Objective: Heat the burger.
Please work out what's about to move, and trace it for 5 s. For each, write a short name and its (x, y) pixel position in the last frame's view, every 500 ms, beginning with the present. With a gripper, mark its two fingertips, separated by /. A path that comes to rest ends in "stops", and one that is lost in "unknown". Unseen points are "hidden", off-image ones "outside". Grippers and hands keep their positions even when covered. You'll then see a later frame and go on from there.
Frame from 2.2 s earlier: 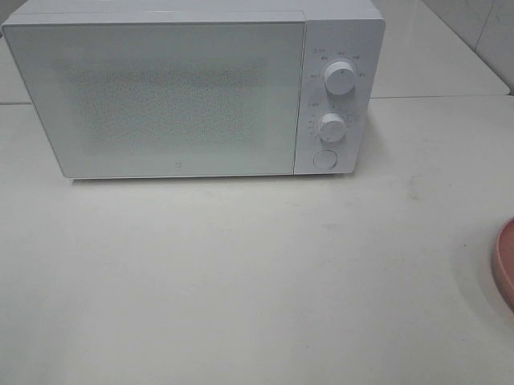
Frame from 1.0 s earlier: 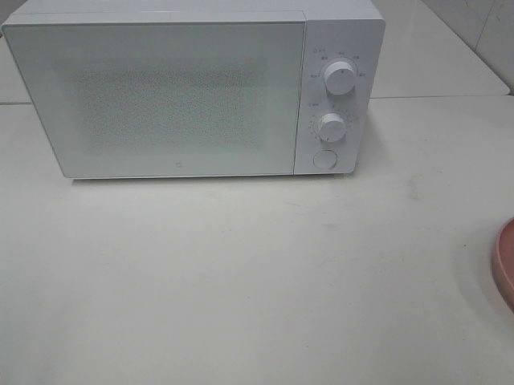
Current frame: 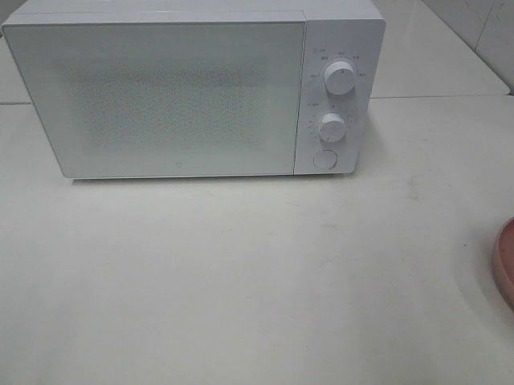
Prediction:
black robot gripper: outside (465, 109)/(467, 98) (410, 112)/(414, 100) (385, 115)/(390, 103) (362, 153)/(367, 144) (350, 170)/(355, 162) (358, 167)/(362, 159) (361, 170)/(364, 163) (357, 178)/(359, 170) (353, 185)/(354, 178) (344, 182)/(345, 176)

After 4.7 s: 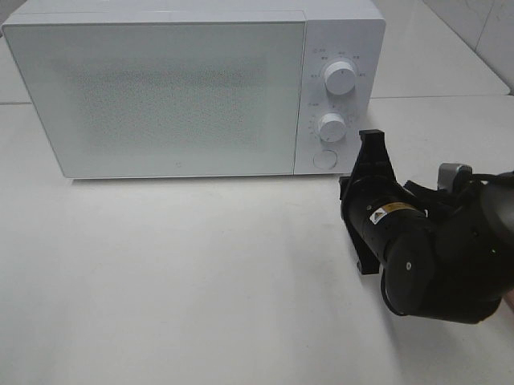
white microwave door: (164, 101) (164, 101) (164, 101) (164, 101) (164, 101) (151, 130) (112, 161) (96, 171) stops
black robot gripper: (351, 188)/(352, 181) (340, 178)/(341, 172) (331, 169)/(332, 164) (327, 164)/(328, 159) (324, 162)/(324, 157) (322, 160)/(322, 155) (321, 160)/(322, 155) (317, 162)/(318, 157) (328, 170)/(330, 164) (325, 193)/(328, 186) (344, 243)/(345, 232)

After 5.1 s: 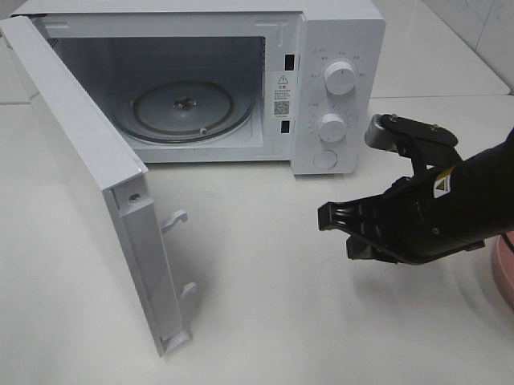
pink plate: (512, 271) (512, 271) (512, 271) (512, 271) (512, 271) (512, 271) hidden hidden hidden hidden (509, 232)
black robot gripper: (349, 253)/(349, 242) (426, 286)/(425, 269) (504, 301)/(512, 269) (496, 300)/(512, 269) (483, 294)/(512, 269) (477, 312)/(511, 286) (499, 307)/(512, 290) (511, 299)/(512, 287) (512, 289)/(512, 278) (512, 276)/(512, 264) (512, 264)/(512, 252)

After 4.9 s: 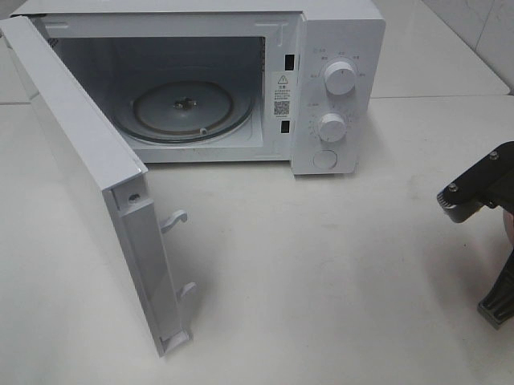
pink plate: (512, 233) (488, 229) (462, 226) (430, 213) (365, 217) (333, 219) (328, 215) (324, 210) (313, 189) (302, 185) (280, 172)
burger: hidden hidden (444, 183) (414, 168) (333, 172) (296, 176) (293, 176) (290, 176) (282, 156) (270, 152) (252, 140)
black robot gripper: (512, 265)/(512, 253) (502, 259)/(503, 247) (489, 253)/(492, 240) (470, 237)/(473, 225) (410, 247)/(413, 235) (383, 253)/(387, 241) (389, 244)/(391, 232) (395, 235)/(395, 223) (390, 213)/(390, 201) (380, 211)/(381, 199) (353, 194)/(355, 182)

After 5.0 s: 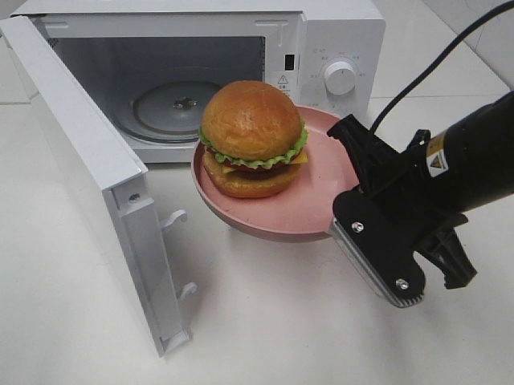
pink plate: (280, 172) (242, 162) (214, 150) (201, 137) (192, 125) (184, 113) (184, 104) (192, 101) stops
burger: (252, 140) (218, 133) (193, 123) (181, 110) (174, 97) (166, 84) (163, 77) (172, 76) stops
black robot gripper: (353, 194)/(355, 182) (304, 174)/(305, 163) (268, 154)/(269, 145) (248, 141)/(249, 132) (234, 131)/(235, 122) (220, 121)/(220, 113) (208, 116)/(208, 108) (207, 115)/(207, 107) (209, 128)/(209, 100) (221, 143)/(221, 93) (243, 160)/(241, 87)

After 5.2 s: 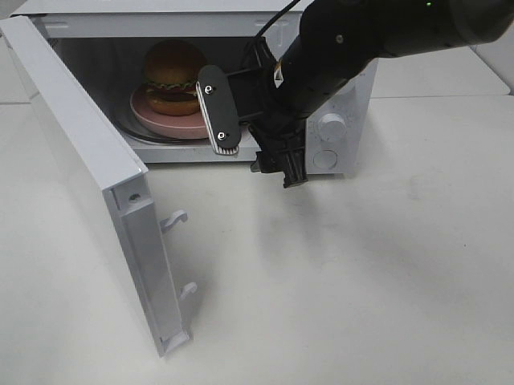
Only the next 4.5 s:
black robot gripper: (254, 167)/(251, 85) (285, 179)/(289, 87) (334, 206)/(345, 107) outside outside outside outside outside outside outside

